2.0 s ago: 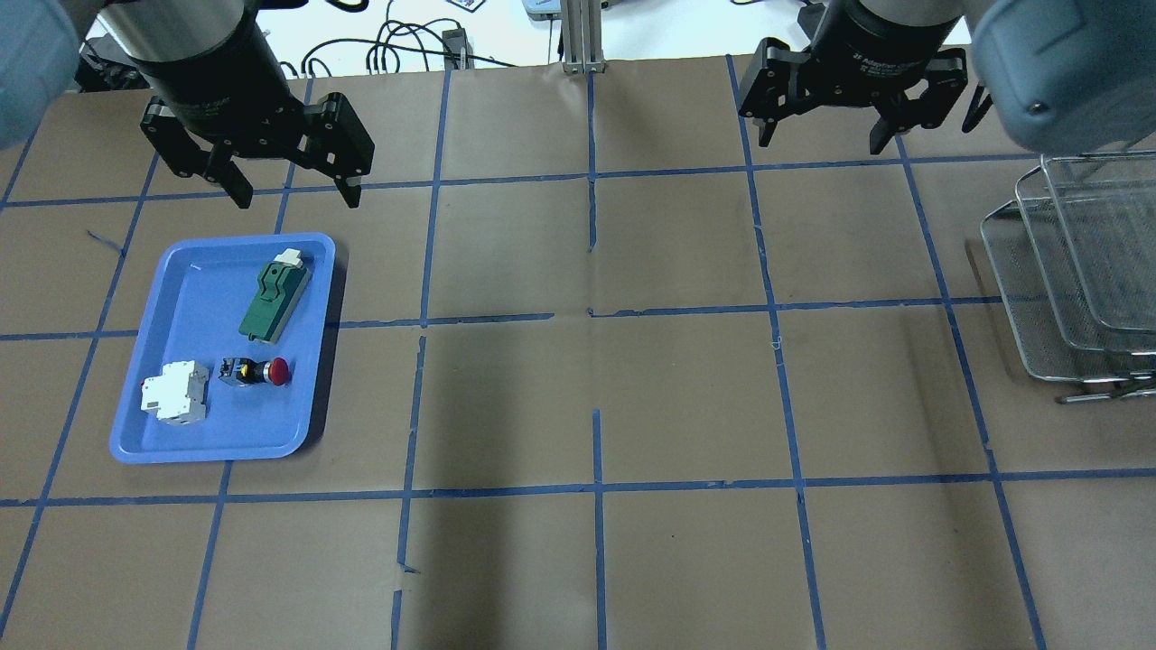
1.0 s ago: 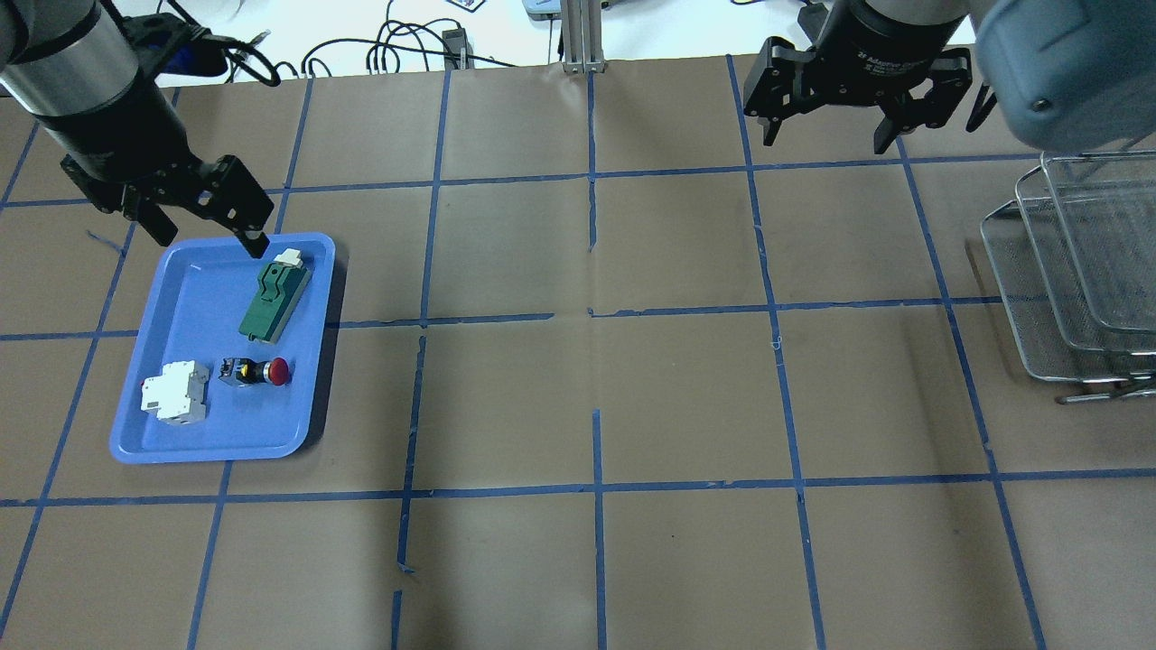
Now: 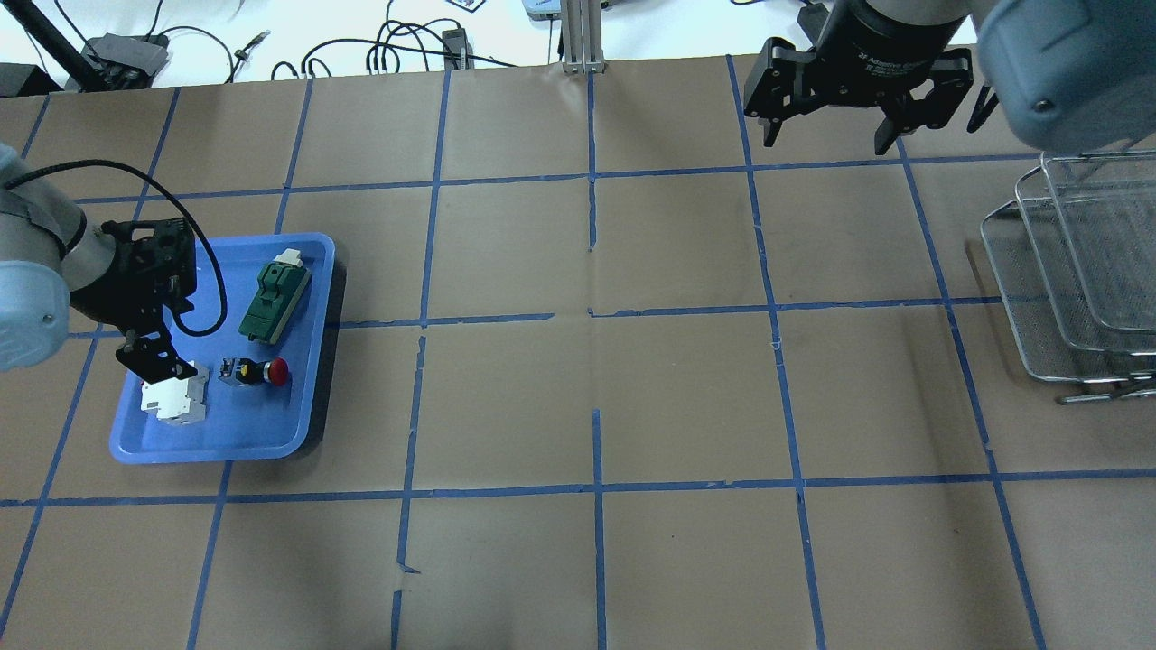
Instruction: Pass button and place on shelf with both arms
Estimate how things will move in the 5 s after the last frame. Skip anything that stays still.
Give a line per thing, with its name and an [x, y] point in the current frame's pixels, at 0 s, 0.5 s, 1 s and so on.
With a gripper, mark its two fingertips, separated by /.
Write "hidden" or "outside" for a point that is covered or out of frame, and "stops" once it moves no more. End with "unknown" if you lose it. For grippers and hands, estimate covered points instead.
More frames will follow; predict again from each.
red push button: [255, 370] [255, 370] [255, 370] [255, 370] [255, 370] [255, 370] [247, 349] [251, 302] [424, 294] [541, 273] [651, 250]
robot's left gripper: [186, 315]/[191, 374] [220, 333]/[209, 393] [237, 351]/[228, 409] [249, 358]/[241, 414] [242, 355]/[236, 412] [244, 359]/[238, 407] [236, 353]/[234, 374] [234, 308]/[233, 331] [397, 290]/[399, 317] [566, 302]/[575, 331] [650, 268]/[663, 297]
robot's right gripper: [774, 140]/[875, 148] [774, 141]/[875, 148] [778, 140]/[879, 146] [857, 117]/[961, 122] [1001, 94]/[1114, 107] [1074, 92]/outside [1074, 87]/[1142, 143] [1013, 77]/[1049, 143] [951, 43]/[965, 115] [900, 11]/[902, 90] [880, 48]/[880, 136]

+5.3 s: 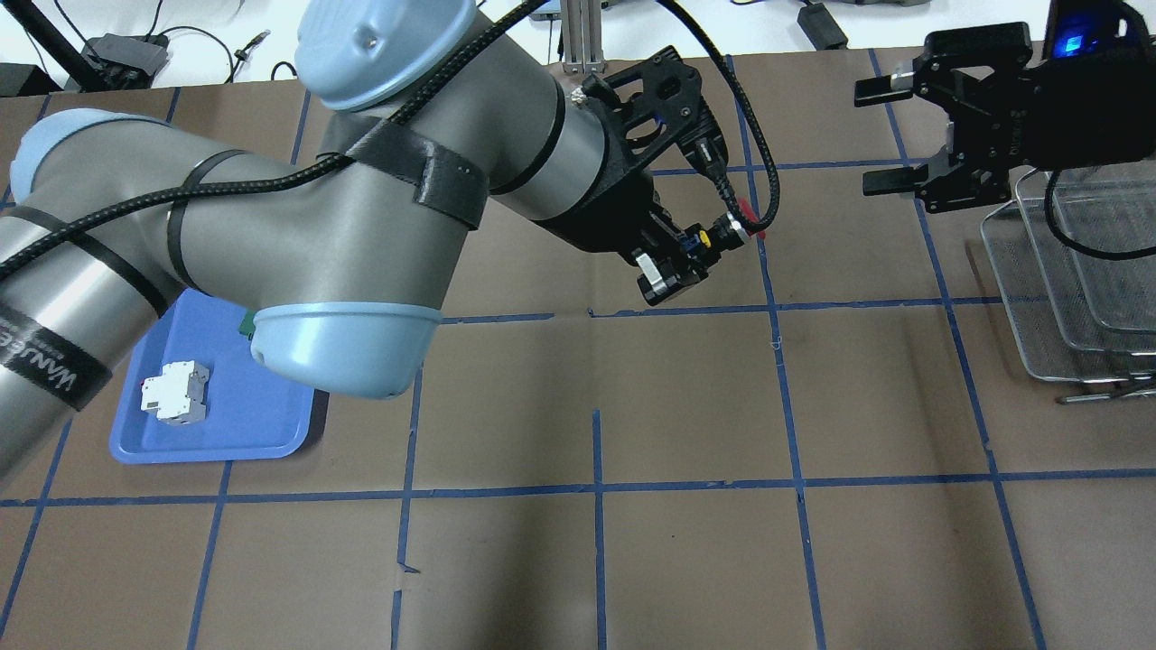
red push button: [722, 235] [743, 242] [745, 245] [745, 246] [747, 245] [749, 244] [751, 242] [802, 232] [877, 221] [1028, 212] [1092, 221]
robot's left gripper: [684, 249]/[698, 278] [709, 255]/[723, 284] [709, 259]/[722, 289] [709, 258]/[722, 287] [709, 258]/[723, 288] [710, 257]/[723, 287] [710, 255]/[724, 287] [684, 228]/[717, 300] [508, 198]/[554, 261] [324, 200]/[384, 241] [270, 225]/[350, 244]
robot's right gripper: [851, 98]/[861, 181] [779, 149]/[803, 223] [779, 193]/[811, 253] [771, 208]/[805, 262] [750, 217]/[785, 268] [747, 231]/[770, 263] [749, 231]/[768, 256] [762, 220]/[782, 244] [877, 209]/[908, 215] [1025, 200]/[1063, 187] outside

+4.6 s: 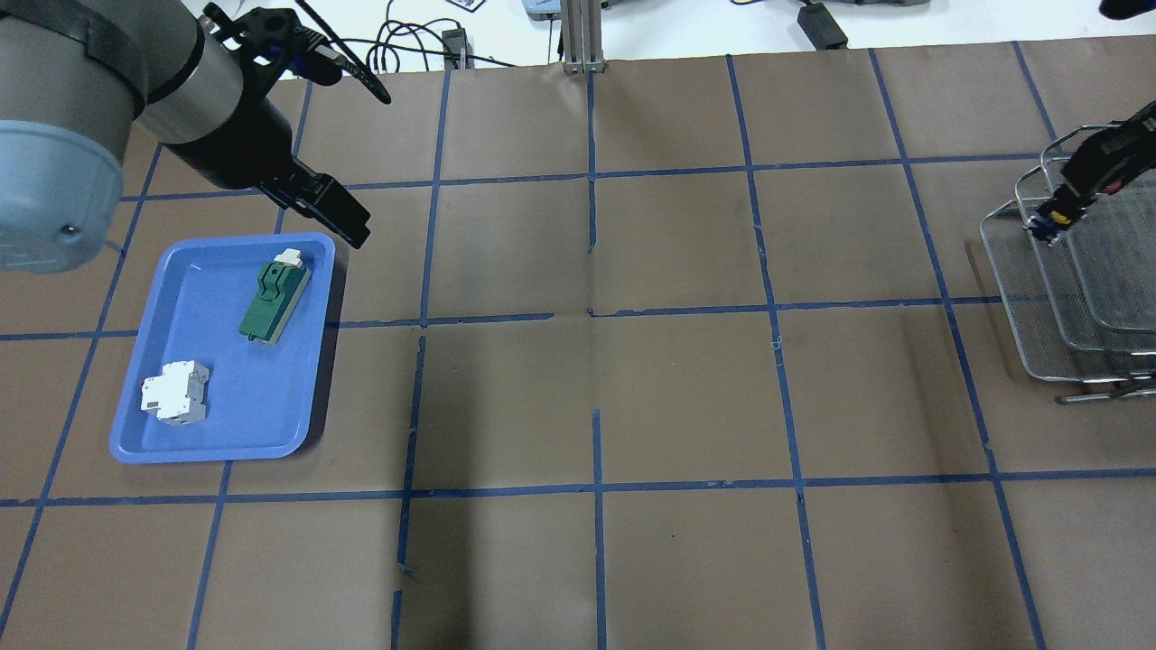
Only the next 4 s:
red push button: [1066, 209] [1101, 225] [1136, 241] [1153, 245] stops
robot's left gripper: [299, 205]/[366, 240] [265, 232]/[347, 248] [265, 234]/[353, 233] [268, 248]/[360, 240] [268, 251]/[360, 242] [267, 249]/[359, 242] [265, 232]/[356, 225] [267, 244]/[359, 237] [267, 243]/[359, 235]
robot's right gripper: [1065, 201]/[1102, 186] outside outside outside outside [1007, 173]/[1086, 155] [822, 143]/[906, 135] [792, 160]/[877, 153] [796, 180]/[887, 172]

